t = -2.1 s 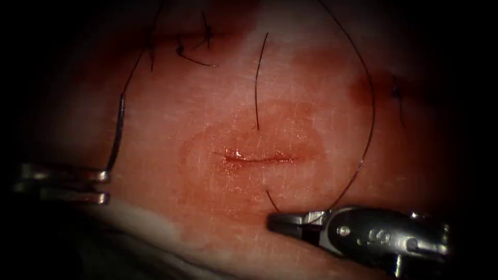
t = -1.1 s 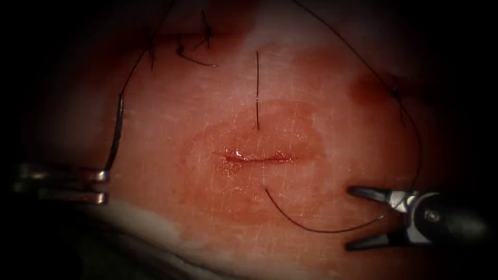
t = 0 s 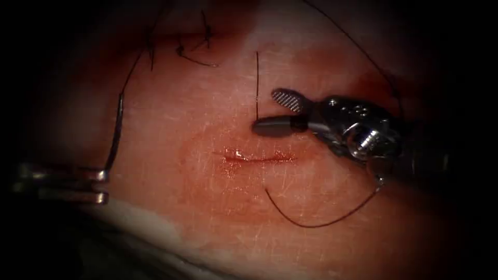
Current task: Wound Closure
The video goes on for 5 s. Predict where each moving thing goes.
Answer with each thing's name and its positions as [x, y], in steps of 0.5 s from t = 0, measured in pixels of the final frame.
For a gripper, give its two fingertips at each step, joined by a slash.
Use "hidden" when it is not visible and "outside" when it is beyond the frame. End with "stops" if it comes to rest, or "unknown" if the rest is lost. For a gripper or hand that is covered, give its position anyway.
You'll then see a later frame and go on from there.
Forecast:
curved suture needle: [114, 148] [114, 148] [112, 148] [137, 126] [163, 104] [177, 74] [186, 75] [183, 95] [179, 103] stops
black suture thread: [307, 109] [296, 104] [303, 107] [314, 112] [324, 116] [328, 118] stops
left gripper: [108, 176]/[107, 198] [108, 176]/[107, 198] [106, 177]/[104, 199] [136, 152]/[135, 174] [167, 127]/[165, 150] [185, 92]/[184, 111] [184, 71]/[180, 113] [146, 47]/[141, 107] [171, 43]/[176, 98] [250, 60]/[270, 106] [329, 77]/[364, 114]
right gripper: [272, 93]/[252, 127] [254, 93]/[245, 109] [254, 102]/[251, 110] [317, 133]/[315, 156] [381, 163]/[378, 201] [438, 182]/[435, 217] [457, 186]/[454, 215] [456, 186]/[453, 217] [445, 187]/[441, 221] [426, 187]/[420, 226] [406, 188]/[400, 232]

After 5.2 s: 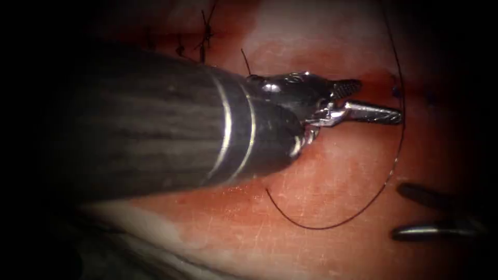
curved suture needle: [179, 103] hidden hidden [112, 86] [99, 89] [109, 90] [118, 91] [125, 91] [119, 87] hidden [121, 84]
black suture thread: [327, 121] [331, 124] [324, 124] [274, 143] [258, 143] [260, 144] [261, 145] [261, 146] [259, 142] [282, 132] [284, 138]
left gripper: [361, 84]/[402, 117] [398, 85]/[414, 101] [402, 86]/[402, 93] [296, 127]/[299, 138] [286, 135]/[289, 146] [264, 102]/[273, 140] [243, 69]/[256, 133] [229, 47]/[244, 118] [233, 59]/[237, 74] [204, 48]/[207, 58] [219, 60]/[223, 74]
right gripper: [398, 188]/[391, 234] [395, 191]/[388, 236] [391, 192]/[385, 237] [369, 172]/[366, 229] [271, 182]/[275, 244] [280, 198]/[282, 241] [289, 214]/[290, 238] [294, 229]/[294, 237] [293, 223]/[293, 243] [325, 170]/[328, 229] [331, 125]/[330, 148]

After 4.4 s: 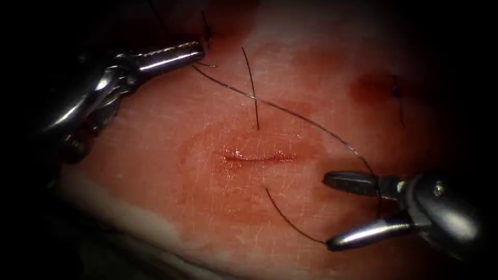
curved suture needle: hidden hidden [127, 86] [144, 92] [157, 98] [153, 104] [136, 111] [109, 110] [121, 93] [151, 91] [156, 93]
black suture thread: [282, 131] [284, 137] [281, 138] [272, 134] [262, 128] [248, 117] [223, 120] [218, 127] [235, 118] stops
left gripper: [201, 46]/[204, 55] [216, 58]/[220, 71] [231, 71]/[235, 86] [244, 86]/[247, 99] [251, 107]/[254, 119] [234, 148]/[237, 160] [233, 172]/[236, 185] [244, 152]/[247, 168] [257, 83]/[259, 100] [243, 87]/[246, 101] [237, 91]/[239, 104]
right gripper: [324, 179]/[328, 245] [330, 134]/[330, 164] [317, 117]/[316, 125] [279, 140]/[278, 148] [249, 147]/[247, 165] [255, 99]/[245, 151] [243, 93]/[225, 143] [217, 117]/[197, 166] [197, 141]/[181, 193] [188, 154]/[177, 211] [182, 153]/[173, 215]

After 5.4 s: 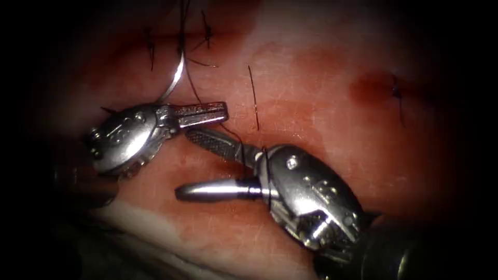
curved suture needle: [160, 100] [159, 101] [161, 103] [163, 103] [162, 100] [161, 98] [157, 95] [143, 85] [133, 79] [133, 77] [132, 61]
black suture thread: [232, 120] [223, 110] [224, 107] [226, 107] [227, 110] [229, 112] [233, 114] [244, 116] [253, 120] [260, 128] [262, 131]
left gripper: [226, 106]/[227, 117] [210, 130]/[212, 141] [216, 135]/[218, 146] [224, 138]/[226, 149] [222, 122]/[224, 132] [220, 105]/[221, 116] [218, 92]/[219, 103] outside outside outside outside
right gripper: [187, 134]/[176, 193] [226, 106]/[213, 159] [249, 88]/[228, 128] [265, 82]/[239, 113] [261, 98]/[243, 121] [257, 113]/[247, 128] [255, 132]/[251, 141] [258, 163]/[254, 171] [259, 191]/[255, 199] [260, 212]/[256, 219] [259, 224]/[255, 232]

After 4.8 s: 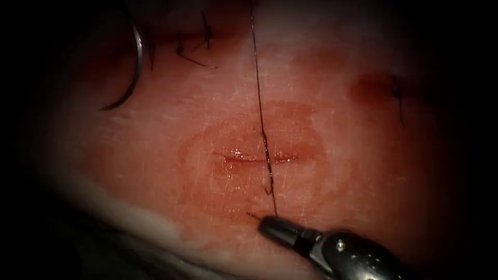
curved suture needle: [133, 76] [129, 37] [132, 37] [132, 37] [129, 38] [114, 40] hidden hidden [85, 79] [87, 78] [104, 72]
black suture thread: [263, 131] [261, 132] [261, 140] [261, 143] [259, 145] [256, 148] [247, 148] [229, 147] [217, 142] [210, 139] [220, 138]
left gripper: outside outside outside outside outside outside outside [167, 50]/[173, 64] [160, 95]/[167, 112] [167, 119]/[173, 132] [193, 135]/[198, 147]
right gripper: [263, 220]/[259, 228] [254, 230]/[250, 238] [244, 254]/[240, 261] [242, 264]/[238, 271] [243, 266]/[238, 275] [266, 252]/[254, 277] [224, 192]/[208, 250] [155, 114]/[137, 162] [134, 87]/[117, 124] [151, 68]/[137, 97] [175, 74]/[169, 92]

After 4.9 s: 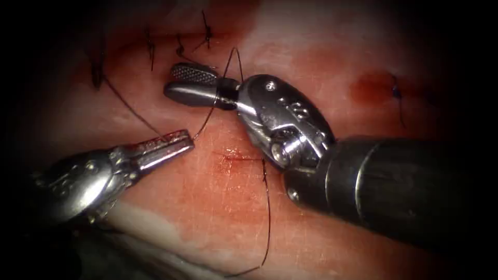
curved suture needle: [97, 72] [129, 75] [138, 75] [142, 75] [144, 75] [144, 75] [144, 75] [144, 75] [144, 75] [144, 75] [140, 80]
black suture thread: [218, 137] [229, 140] [237, 146] [239, 152] [240, 156] [240, 160] [239, 160] [237, 160] [236, 157] [235, 151] [228, 146]
left gripper: [188, 133]/[194, 145] [211, 142]/[216, 154] [219, 142]/[223, 155] [223, 143]/[227, 155] [228, 149]/[232, 161] [228, 152]/[232, 163] [228, 152]/[231, 163] [227, 152]/[231, 164] [224, 153]/[228, 165] [222, 154]/[225, 166] [213, 176]/[216, 187]
right gripper: [171, 70]/[164, 90] [191, 91]/[189, 101] [219, 166]/[221, 176] [234, 208]/[239, 217] [241, 241]/[249, 250] [246, 249]/[282, 274] [242, 246]/[279, 273] [244, 250]/[263, 263] [260, 245]/[267, 250] [271, 222]/[279, 228] [276, 196]/[283, 202]

